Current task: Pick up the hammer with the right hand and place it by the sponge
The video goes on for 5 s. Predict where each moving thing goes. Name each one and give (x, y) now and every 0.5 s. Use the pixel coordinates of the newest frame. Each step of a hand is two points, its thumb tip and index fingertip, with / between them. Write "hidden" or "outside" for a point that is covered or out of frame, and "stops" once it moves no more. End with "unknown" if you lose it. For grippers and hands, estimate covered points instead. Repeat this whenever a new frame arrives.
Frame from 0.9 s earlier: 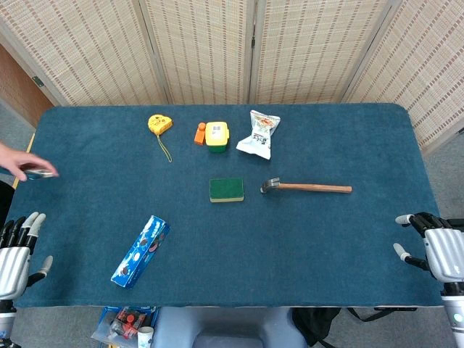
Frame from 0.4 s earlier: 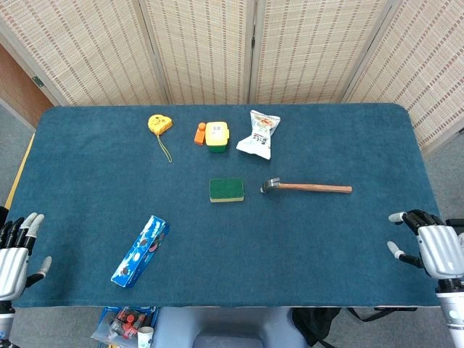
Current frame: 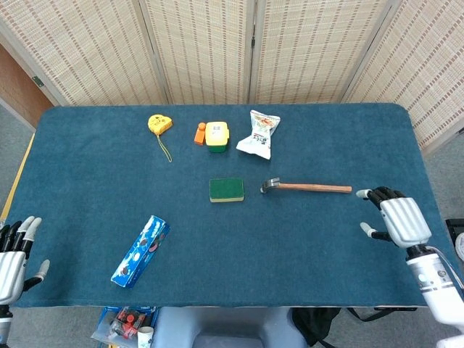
wooden-handled hammer: (305, 187) (305, 187) (305, 187) (305, 187) (305, 187) (305, 187) (308, 183) (314, 175) (319, 170) (309, 173) (291, 177)
left robot hand: (47, 261)/(39, 219) (39, 265)/(29, 222) (35, 267)/(23, 224) (32, 268)/(20, 226) (31, 268)/(18, 227) (31, 269)/(18, 227) (30, 269)/(17, 228) (30, 269)/(18, 228) (30, 269)/(17, 227) (29, 271)/(15, 229) (27, 272)/(13, 230)
right robot hand: (362, 224)/(357, 194) (317, 203)/(310, 177) (295, 198)/(288, 174) (286, 195)/(281, 176) (284, 193)/(279, 178) (285, 190)/(280, 179) (286, 187)/(281, 177) (291, 178)/(287, 167) (293, 173)/(289, 162) (283, 178)/(277, 166) (265, 183)/(260, 172)

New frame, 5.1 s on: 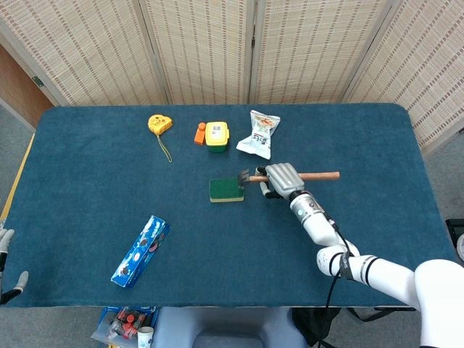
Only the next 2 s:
wooden-handled hammer: (288, 178) (276, 181) (286, 171) (295, 177) (296, 188)
right robot hand: (262, 183)/(257, 173) (252, 186)/(248, 176) (261, 176)/(257, 165) (271, 180)/(266, 165) (293, 179)/(291, 142)

